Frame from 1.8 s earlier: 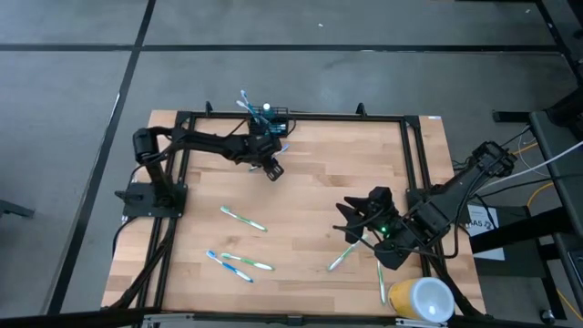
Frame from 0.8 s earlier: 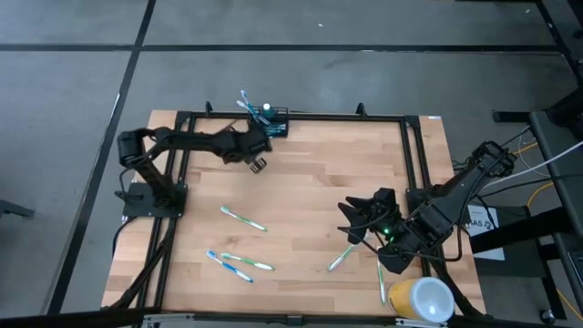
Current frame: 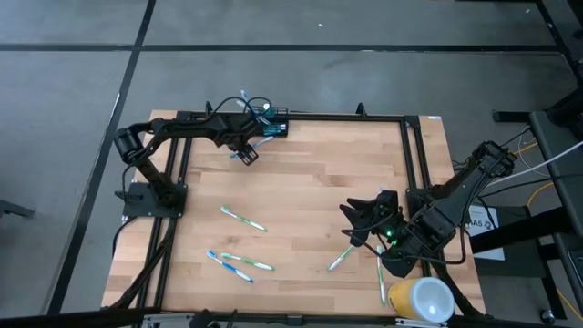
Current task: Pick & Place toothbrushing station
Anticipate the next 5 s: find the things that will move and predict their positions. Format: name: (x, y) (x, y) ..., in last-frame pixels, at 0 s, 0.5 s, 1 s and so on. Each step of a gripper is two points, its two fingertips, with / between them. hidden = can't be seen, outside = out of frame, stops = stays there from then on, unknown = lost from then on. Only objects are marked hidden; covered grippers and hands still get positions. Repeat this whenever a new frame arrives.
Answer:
blue and white toothbrush: (251, 147) (253, 147) (250, 158) (241, 172) (234, 179) (233, 179) (236, 179) (248, 173) (248, 123) (245, 103) (246, 104)
robot's left gripper: (241, 144)/(246, 150) (238, 153)/(243, 159) (237, 170)/(238, 170) (236, 174)/(236, 174) (245, 170)/(250, 175) (249, 164)/(254, 169) (249, 165)/(251, 167) (259, 154)/(259, 154) (244, 108)/(244, 108) (238, 93)/(238, 93) (237, 92)/(237, 92)

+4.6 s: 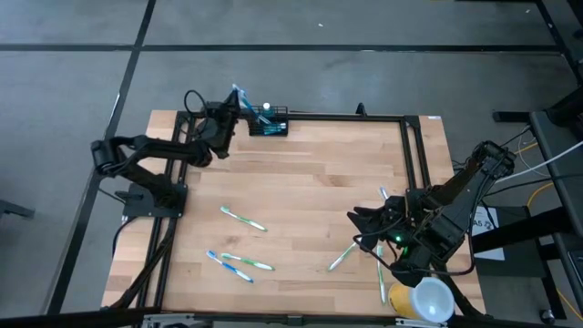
blue and white toothbrush: (244, 100) (246, 105) (248, 109) stops
green and white toothbrush: (347, 252) (347, 252) (347, 252) (347, 252) (347, 252) (347, 252) (346, 252) (346, 252) (343, 251) (325, 225) (304, 175)
robot's left gripper: (236, 91)/(236, 91) (238, 94)/(238, 94) (244, 97)/(246, 97) (250, 101)/(259, 105) (235, 161)/(239, 165) (250, 179)/(253, 184) (256, 182)/(259, 187) (257, 180)/(259, 185) (257, 180)/(260, 184) (254, 184)/(257, 188) (251, 191)/(253, 195)
robot's right gripper: (348, 213)/(354, 209) (348, 211)/(355, 207) (349, 210)/(355, 206) (350, 214)/(357, 209) (350, 215)/(357, 209) (364, 251)/(374, 249) (366, 236)/(376, 238) (366, 232)/(375, 235) (361, 231)/(363, 232) (332, 199)/(333, 199) (303, 151)/(303, 151)

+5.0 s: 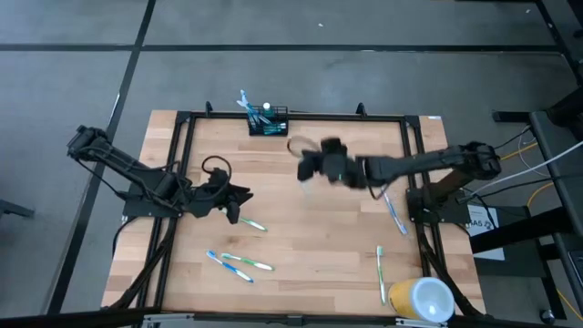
green and white toothbrush: (304, 175) (296, 142) (287, 110) (283, 100) (279, 96) (279, 95) (279, 102) (279, 106) stops
robot's right gripper: (303, 151)/(303, 151) (306, 101)/(306, 101) (291, 86)/(291, 86) (282, 74)/(282, 74) (279, 72)/(279, 72) (280, 70)/(280, 70) (278, 77)/(278, 77) (276, 85)/(276, 85) (276, 80)/(276, 80) (277, 85)/(277, 85) (274, 88)/(277, 86)

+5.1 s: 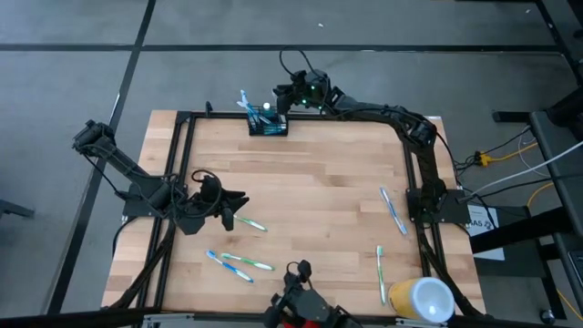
light blue toothbrush: (394, 210) (394, 210) (394, 210) (394, 210) (394, 210) (394, 210) (396, 210) (353, 219) (303, 201) (276, 154) (261, 123)
robot's right gripper: (274, 89)/(278, 86) (297, 135)/(303, 128) (358, 208)/(364, 201) (398, 237)/(404, 230) (406, 236)/(410, 229) (404, 238)/(408, 231) (400, 239)/(403, 235) (360, 243)/(360, 243) (295, 202)/(295, 202) (268, 157)/(268, 157) (265, 115)/(265, 115)

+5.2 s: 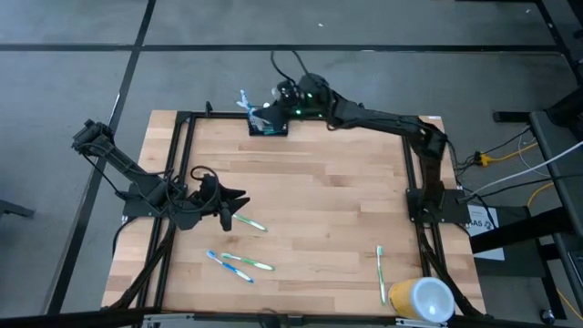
robot's right gripper: (254, 112)/(254, 112) (246, 103)/(246, 103) (249, 99)/(249, 99) (248, 100)/(248, 100) (248, 102)/(248, 102) (250, 103)/(250, 103) (250, 98)/(253, 96) (259, 145)/(261, 139) (307, 228)/(309, 220) (351, 245)/(358, 243) (371, 258)/(381, 257)

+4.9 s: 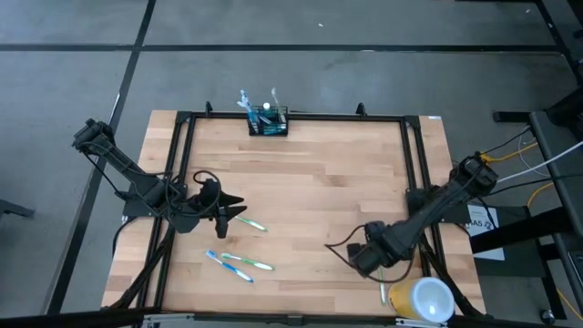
green and white toothbrush: (381, 275) (381, 275) (380, 275) (321, 211) (291, 155) (279, 104) (277, 98) (280, 105) (278, 108) stops
robot's left gripper: (244, 201)/(247, 207) (246, 204)/(249, 210) (247, 204)/(249, 211) (247, 202)/(249, 209) (245, 195)/(248, 201) (244, 191)/(247, 196) (243, 188)/(246, 193) (243, 192)/(247, 197) (244, 195)/(247, 201) (244, 197)/(246, 203) (236, 185)/(239, 191)
robot's right gripper: (371, 258)/(381, 257) (374, 256)/(384, 255) (372, 254)/(374, 254) (321, 210)/(322, 210) (290, 127)/(290, 127) (274, 89)/(274, 88) (274, 86)/(274, 86) (277, 93)/(277, 92) (274, 100)/(276, 96) (271, 157)/(272, 152) (263, 214)/(265, 210)

